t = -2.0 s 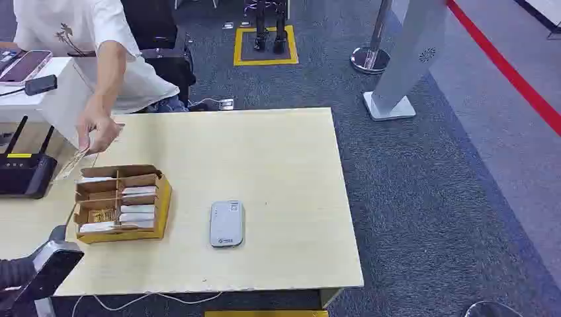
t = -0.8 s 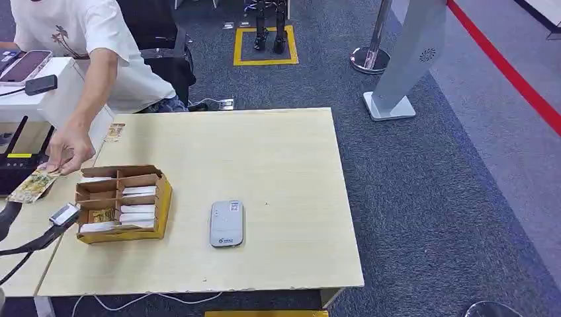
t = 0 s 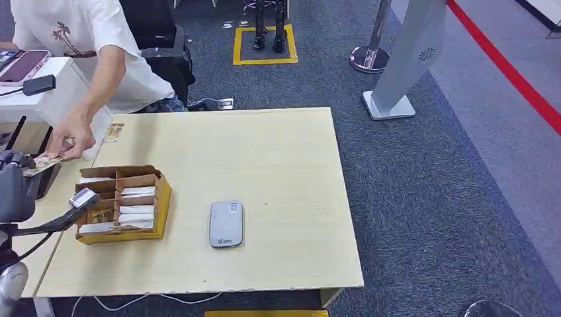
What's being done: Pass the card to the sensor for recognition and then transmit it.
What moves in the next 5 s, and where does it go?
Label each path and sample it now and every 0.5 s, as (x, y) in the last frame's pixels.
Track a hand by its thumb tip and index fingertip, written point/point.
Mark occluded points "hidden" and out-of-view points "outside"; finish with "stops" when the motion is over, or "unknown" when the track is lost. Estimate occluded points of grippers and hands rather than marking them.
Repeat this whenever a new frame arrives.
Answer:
yellow patterned card: (39, 166) (42, 168) (92, 182) (142, 196) (165, 213) (168, 216) (187, 213) (201, 222) (206, 231) (202, 226) (176, 211)
grey robot hand: (34, 173)/(32, 162) (39, 175)/(38, 164) (88, 190)/(86, 179) (136, 205)/(135, 194) (160, 222)/(158, 212) (163, 224)/(161, 215) (181, 221)/(180, 212) (195, 230)/(194, 222) (201, 238)/(200, 230) (197, 233)/(196, 225) (171, 219)/(170, 210)
human hand on the right: (50, 155)/(61, 158) (31, 88)/(25, 87) outside outside (74, 22)/(67, 18) (140, 7)/(145, 3) (53, 58)/(31, 46) (34, 72)/(3, 59) (43, 67)/(12, 58) (49, 60)/(23, 52) (71, 54)/(56, 46)

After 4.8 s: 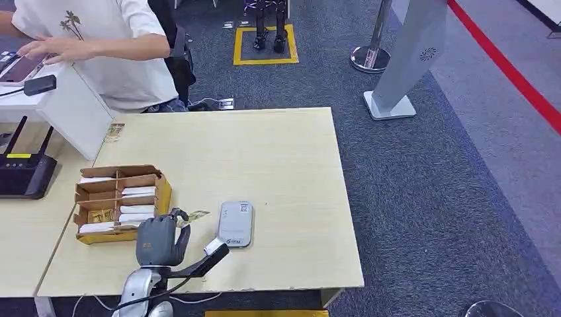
yellow patterned card: (193, 218) (151, 201) (51, 180) (55, 165) (60, 150) (79, 138) (103, 127) hidden hidden hidden hidden
grey robot hand: (187, 225)/(186, 217) (146, 209)/(146, 199) (46, 190)/(43, 180) (49, 175)/(47, 164) (52, 160)/(51, 149) (79, 159)/(60, 135) (111, 163)/(70, 120) (105, 186)/(79, 135) (98, 209)/(88, 150) (86, 233)/(89, 168) (98, 239)/(101, 177)
human hand on the right: (44, 63)/(18, 53) (112, 41)/(111, 36) (97, 88)/(118, 109) (85, 111)/(98, 125) (73, 133)/(78, 140) (85, 127)/(91, 135) (103, 113)/(111, 126) (84, 93)/(80, 97) (64, 73)/(48, 68) (50, 61)/(28, 53) (48, 60)/(27, 51)

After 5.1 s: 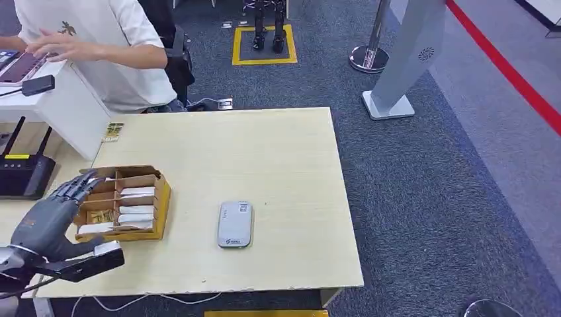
thin pale card packet: (127, 226) (127, 226) (127, 226) (127, 226) (127, 226) (127, 226) (127, 226) (127, 226) (123, 226) (109, 209) (95, 183)
grey robot hand: (103, 239)/(104, 178) (123, 238)/(119, 180) (108, 245)/(108, 187) (96, 252)/(101, 192) (97, 253)/(103, 193) (107, 250)/(113, 192) (118, 248)/(125, 194) (121, 237)/(126, 212) (121, 230)/(123, 220) (105, 212)/(105, 203) (92, 185)/(93, 178)
human hand on the right: (48, 60)/(26, 51) (64, 2)/(46, 0) outside outside outside outside outside outside outside outside (118, 91)/(131, 102)

